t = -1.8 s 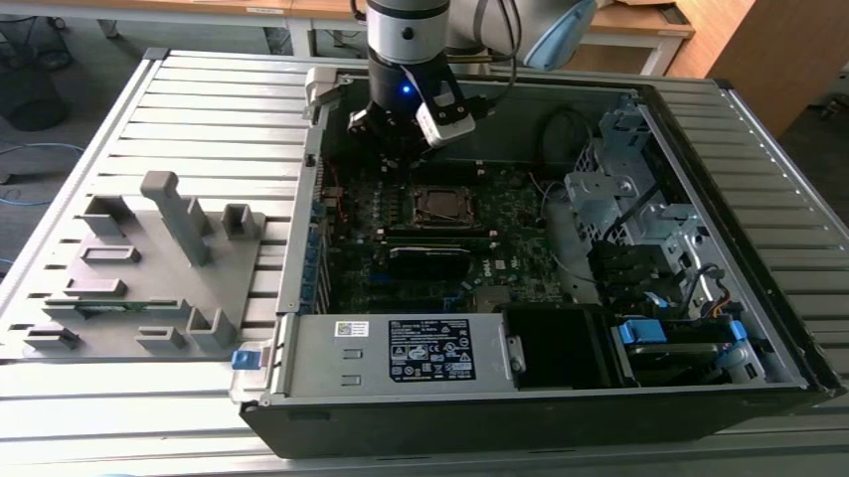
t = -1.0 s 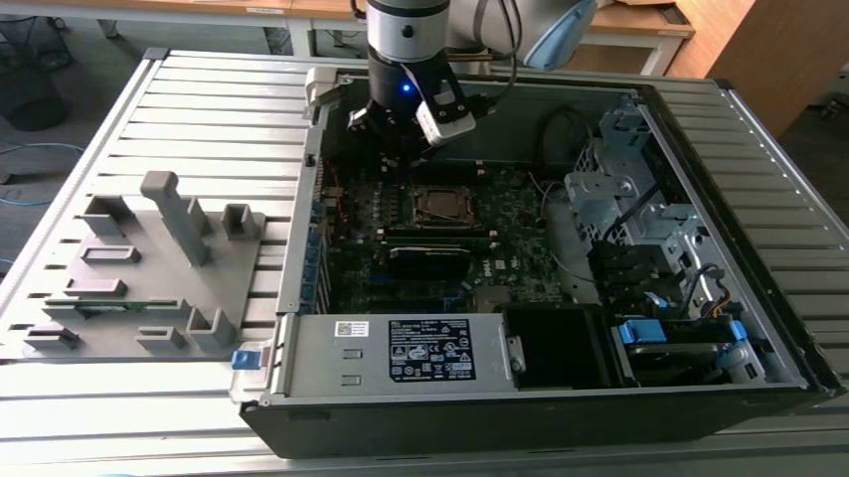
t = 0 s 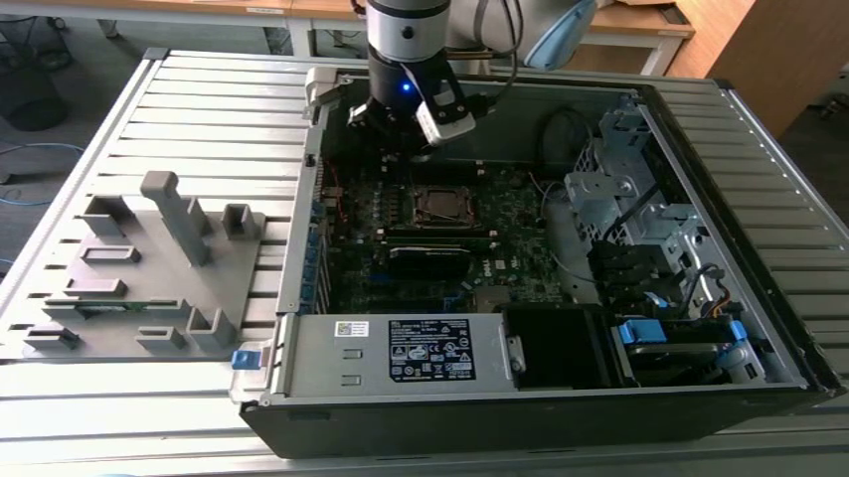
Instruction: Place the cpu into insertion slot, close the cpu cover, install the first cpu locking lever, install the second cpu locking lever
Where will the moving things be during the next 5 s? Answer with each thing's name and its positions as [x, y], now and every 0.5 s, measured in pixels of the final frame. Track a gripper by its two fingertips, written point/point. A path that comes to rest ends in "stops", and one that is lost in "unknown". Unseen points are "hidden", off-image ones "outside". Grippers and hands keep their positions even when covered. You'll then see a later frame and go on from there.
metal cpu locking lever: [406, 172] [407, 171] [408, 171] [409, 171] [409, 171] [409, 171] [410, 170] [412, 169] [418, 169] [431, 174] [436, 176]
gripper: [408, 176]/[407, 176] [406, 174]/[405, 174] [402, 172]/[402, 172] [400, 166]/[400, 166] [399, 161]/[399, 161] [399, 159]/[399, 159] [399, 157]/[399, 157] [405, 157]/[405, 157] [414, 158]/[414, 158] [423, 160]/[423, 160] [426, 160]/[425, 160]

